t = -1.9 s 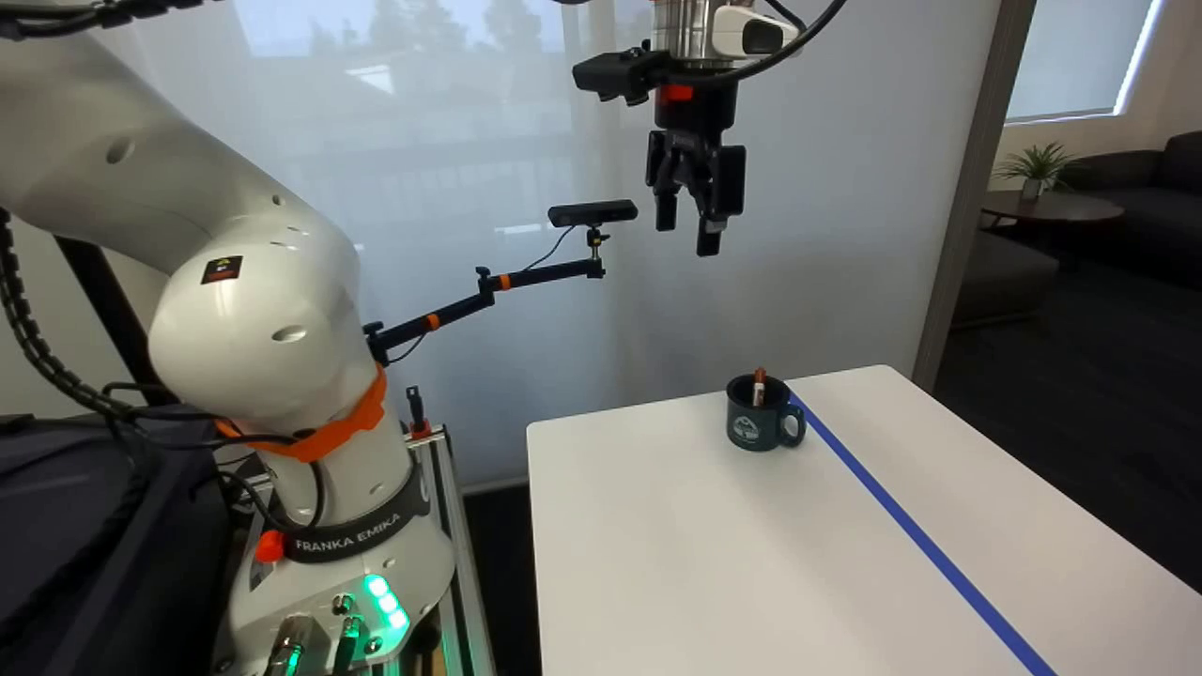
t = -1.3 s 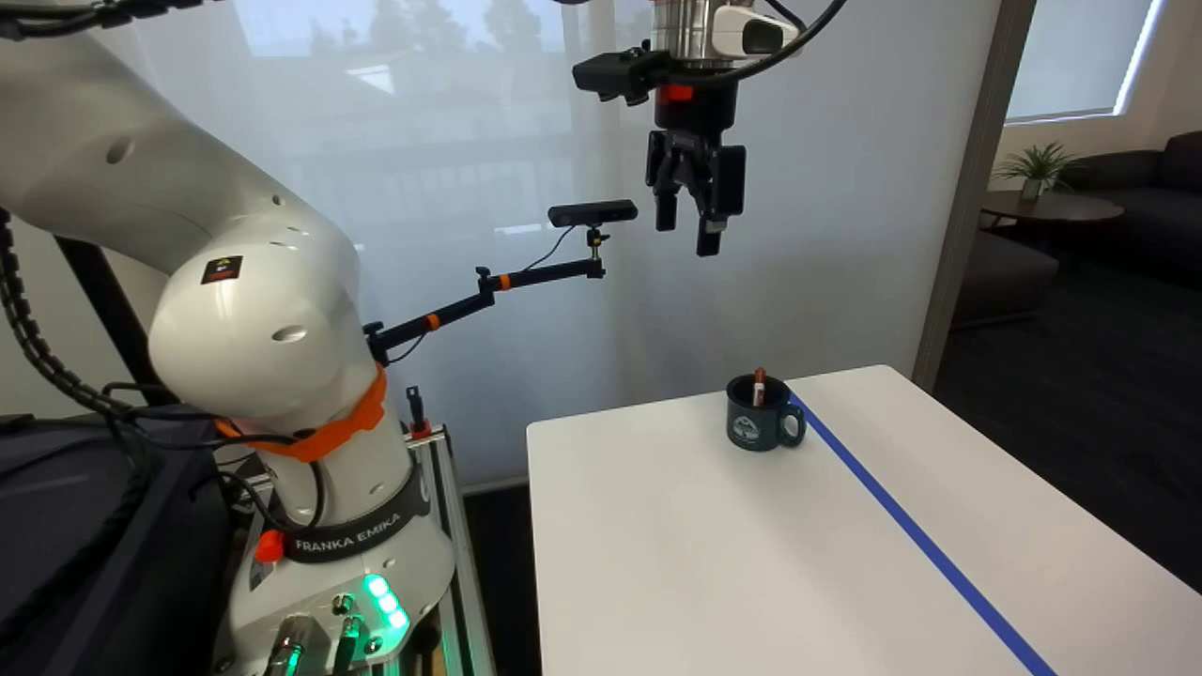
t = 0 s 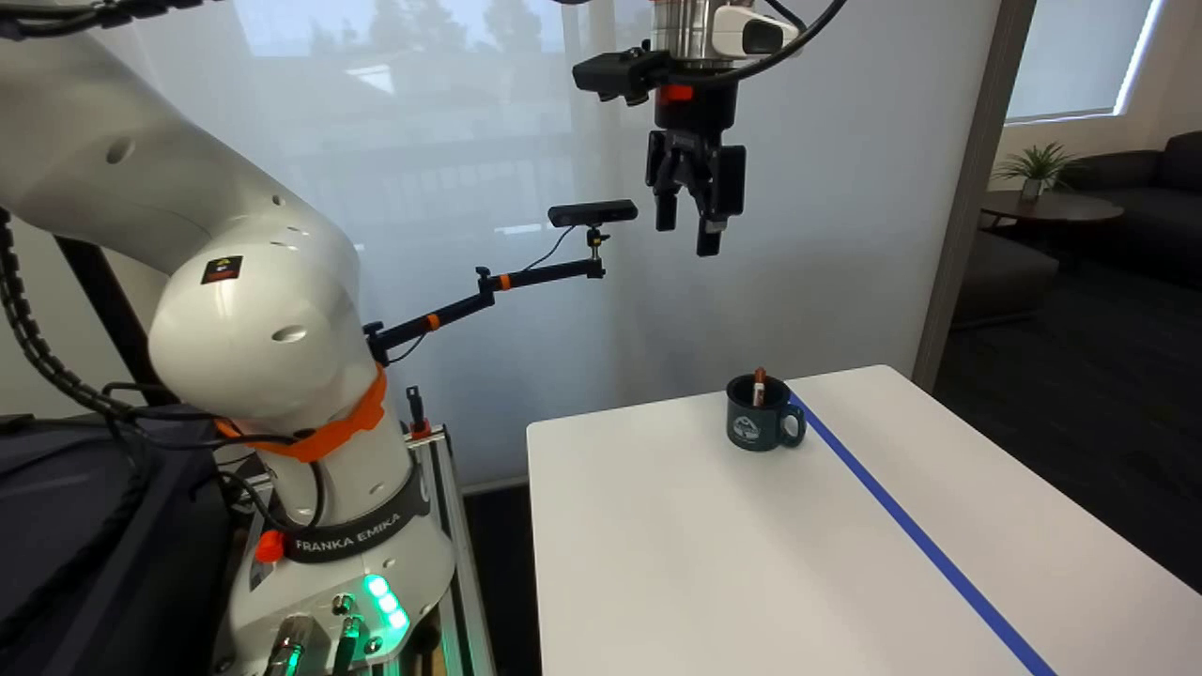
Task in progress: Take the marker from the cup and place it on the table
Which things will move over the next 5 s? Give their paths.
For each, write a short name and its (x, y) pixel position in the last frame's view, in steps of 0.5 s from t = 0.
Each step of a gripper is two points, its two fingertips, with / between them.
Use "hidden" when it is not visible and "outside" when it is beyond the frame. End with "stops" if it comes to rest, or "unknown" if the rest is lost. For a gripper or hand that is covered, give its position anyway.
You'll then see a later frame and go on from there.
gripper: (708, 256)/(668, 233) (708, 256)/(668, 233) (708, 256)/(668, 233) (708, 259)/(668, 236) (745, 304)/(704, 277) (797, 347)/(736, 329) (809, 356)/(744, 341) (792, 356)/(732, 341) (759, 346)/(706, 338) (797, 346)/(736, 347) (825, 348)/(763, 357)

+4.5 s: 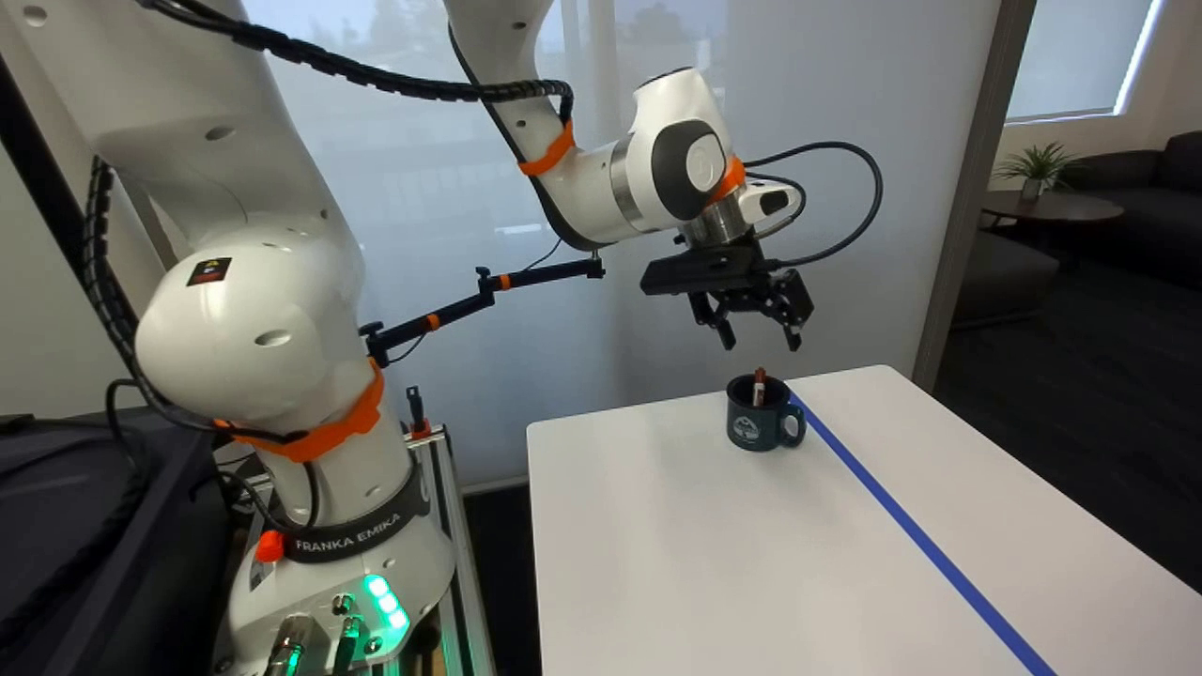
gripper: (794, 346)/(733, 347) (827, 346)/(764, 355) (807, 357)/(751, 363) (819, 361)/(763, 364) (818, 362)/(762, 361) (798, 363)/(745, 358) (791, 371)/(739, 364) (786, 382)/(737, 374) (767, 384)/(748, 381) (769, 393)/(748, 389) (757, 398)/(746, 396)

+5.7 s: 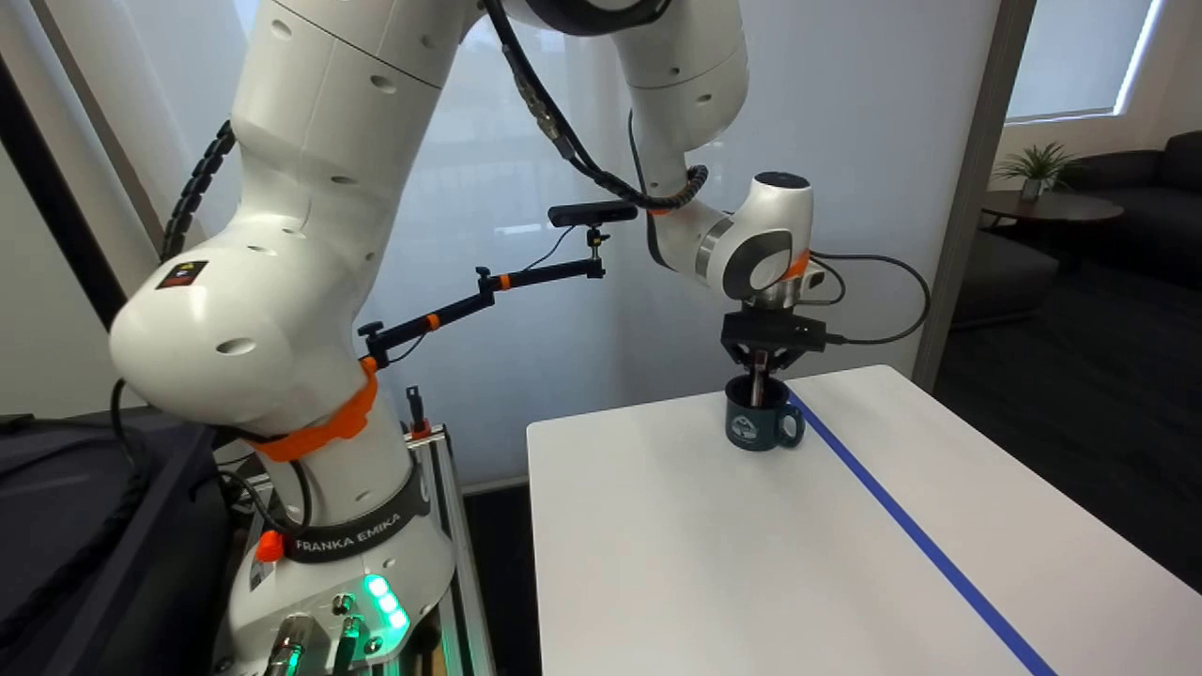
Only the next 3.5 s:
red and white marker: (757, 385) (757, 424) (757, 464) (763, 501) (786, 521) (811, 524) (829, 531) (846, 538)
gripper: (765, 381)/(754, 380) (757, 366)/(745, 365) (761, 439)/(748, 435) (777, 487)/(764, 482) (799, 518)/(786, 513) (827, 519)/(793, 507) (839, 473)/(779, 456) (787, 429)/(734, 411)

